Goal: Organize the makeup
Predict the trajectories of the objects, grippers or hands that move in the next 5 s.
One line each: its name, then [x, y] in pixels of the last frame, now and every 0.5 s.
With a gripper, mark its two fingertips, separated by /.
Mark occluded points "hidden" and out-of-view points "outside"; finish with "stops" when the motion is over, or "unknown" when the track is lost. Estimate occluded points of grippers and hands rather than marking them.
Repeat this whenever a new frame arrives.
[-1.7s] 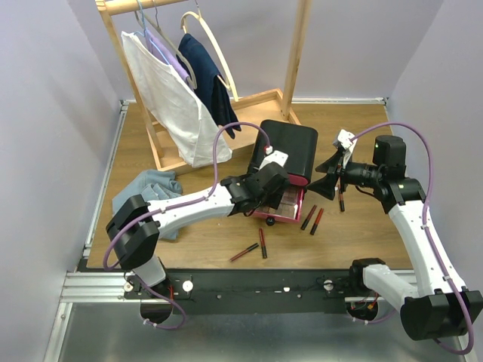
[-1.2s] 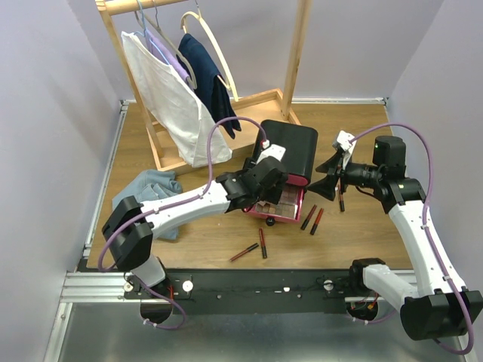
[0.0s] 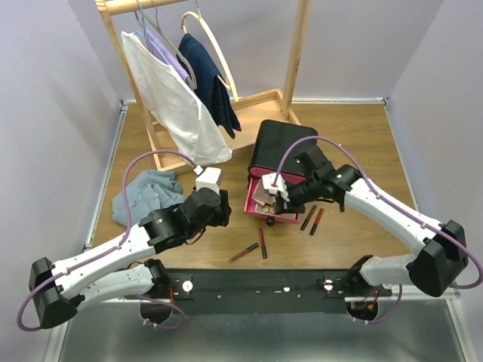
robot's left gripper: [217, 207]/[231, 209] [209, 211]/[223, 212] [206, 210]/[221, 212] [204, 210]/[222, 211] [197, 208]/[222, 210] [197, 209]/[221, 209] [195, 211]/[220, 211] stops
robot's right gripper: [274, 213]/[274, 212] [265, 206]/[265, 206] [266, 195]/[266, 195] [260, 198]/[260, 195] [265, 218]/[263, 212] [271, 233]/[269, 226] [273, 240]/[270, 235] [274, 244]/[272, 238] [277, 246]/[274, 240] [276, 243]/[274, 237] [275, 239]/[273, 231]

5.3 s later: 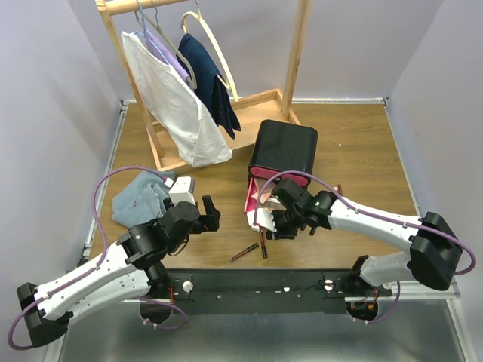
black makeup organizer with pink drawers: [282, 155] [282, 155] [281, 152] [280, 150] [278, 149] [276, 147] stops
pink drawer with palettes: [274, 199] [275, 193] [279, 188] [283, 184] [282, 183] [282, 180] stops
square rose-gold compact: [265, 191] [266, 187] [268, 182] [270, 178] [269, 176] [269, 173] stops
rectangular eyeshadow palette: [275, 208] [275, 202] hidden hidden hidden [283, 184] stops
wooden clothes rack with hanging garments: [205, 87] [205, 87] [203, 81] [201, 75] stops
robot's right gripper: [274, 238]/[272, 229] [273, 236]/[271, 222] [277, 235]/[279, 216] [284, 220]/[289, 202] [279, 214]/[284, 199] [279, 209]/[287, 194] [266, 173]/[277, 158] [274, 183]/[276, 172] [277, 190]/[278, 178] [277, 187]/[277, 187] [276, 186]/[276, 186]

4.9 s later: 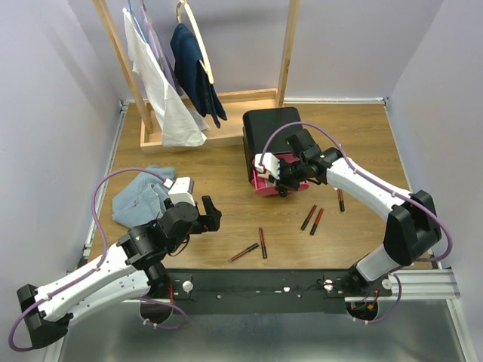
black makeup organizer with pink drawers: [275, 145] [275, 146] [276, 151] [277, 154] stops
pink drawer with palettes: [281, 177] [281, 180] [282, 185] [283, 190] [286, 194] [288, 197] [288, 200] [288, 201] [288, 200] [287, 195] [283, 183]
square rose-gold compact: [269, 171] [269, 174] [270, 179] [271, 183] [273, 187] [275, 192] [275, 196] [275, 196] [275, 194] [274, 187] hidden
rectangular eyeshadow palette: [283, 182] [283, 185] [284, 190] [286, 194] [288, 199] [290, 204] [291, 209] [291, 210] [290, 208] [289, 200] hidden
robot's left gripper: [195, 213]/[219, 212] [196, 212]/[221, 212] [210, 207]/[234, 209] [236, 171]/[258, 176] [253, 171]/[269, 176] [253, 175]/[268, 179] [251, 177]/[267, 181] [249, 173]/[266, 178] [241, 169]/[261, 174] [232, 171]/[253, 176] [227, 174]/[249, 179]
robot's right gripper: [276, 186]/[276, 186] [275, 192]/[275, 192] [277, 198]/[277, 198] [278, 201]/[278, 201] [280, 206]/[280, 206] [283, 216]/[283, 216] [282, 222]/[280, 214] [280, 217]/[280, 217] [293, 242]/[293, 242] [285, 222]/[285, 220] [279, 204]/[280, 198]

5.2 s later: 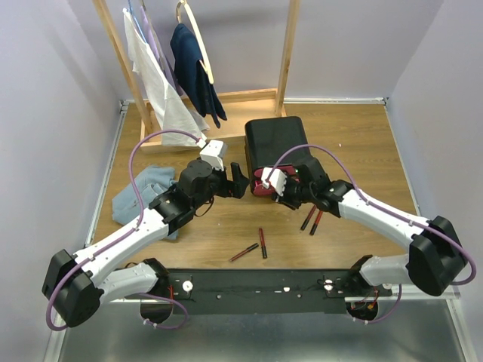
pink drawer with palettes: [281, 177] [279, 167] stops
robot's left gripper: [227, 174]/[249, 179] [223, 174]/[246, 179] [216, 181]/[239, 184] [211, 193]/[233, 191] [215, 198]/[235, 194] [218, 206]/[237, 201] [224, 208]/[241, 202] [230, 210]/[247, 205] [239, 216]/[256, 210] [246, 218]/[262, 212] [259, 212]/[275, 204]
robot's right gripper: [277, 200]/[279, 193] [275, 198]/[280, 187] [275, 197]/[280, 184] [293, 186]/[301, 175] [308, 185]/[318, 177] [318, 178]/[330, 174] [319, 182]/[331, 180] stops

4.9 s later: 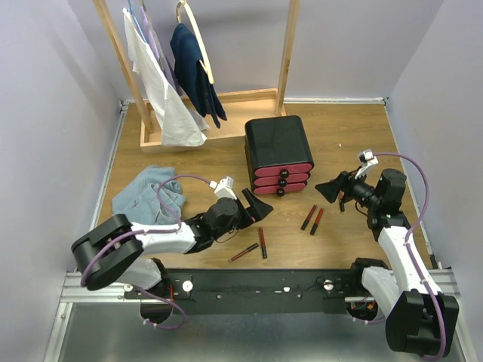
pink drawer with round compact: [278, 179] [278, 179] [278, 179] [278, 179] [278, 179] [279, 181] [280, 189] [281, 196] stops
robot's left gripper: [255, 214]/[272, 207] [272, 209]/[282, 201] [274, 202]/[280, 194] [276, 195]/[280, 188] [278, 194]/[281, 188] [278, 195]/[281, 189] [282, 209]/[285, 204] [281, 214]/[284, 209] [279, 222]/[288, 210] [279, 220]/[292, 209] [258, 218]/[276, 212]

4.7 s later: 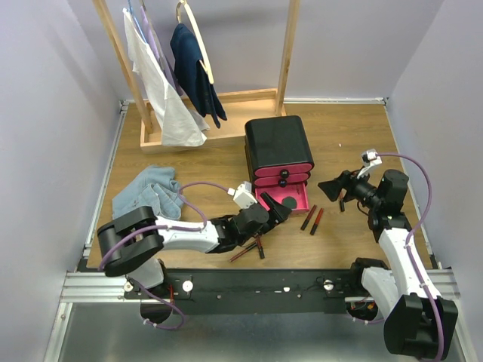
brownish-red lip gloss with black cap: [341, 198] [341, 198] [341, 198] [341, 198] [342, 197] [345, 197] [341, 196] [334, 196] [314, 206] [298, 204] [291, 200]
robot's left gripper: [275, 218]/[290, 210] [241, 219]/[262, 213] [208, 227]/[230, 220] [200, 217]/[223, 213] [204, 211]/[229, 210] [203, 213]/[228, 212] [206, 215]/[231, 215] [207, 216]/[231, 216] [207, 216]/[232, 216] [205, 219]/[230, 219] [206, 223]/[230, 224]
robot's right gripper: [320, 183]/[334, 179] [324, 182]/[339, 182] [326, 172]/[341, 171] [329, 188]/[344, 185] [340, 198]/[348, 196] [344, 200]/[347, 199] [349, 199]/[349, 199] [338, 199]/[338, 199] [317, 209]/[317, 209] [300, 205]/[300, 205] [298, 195]/[298, 195]

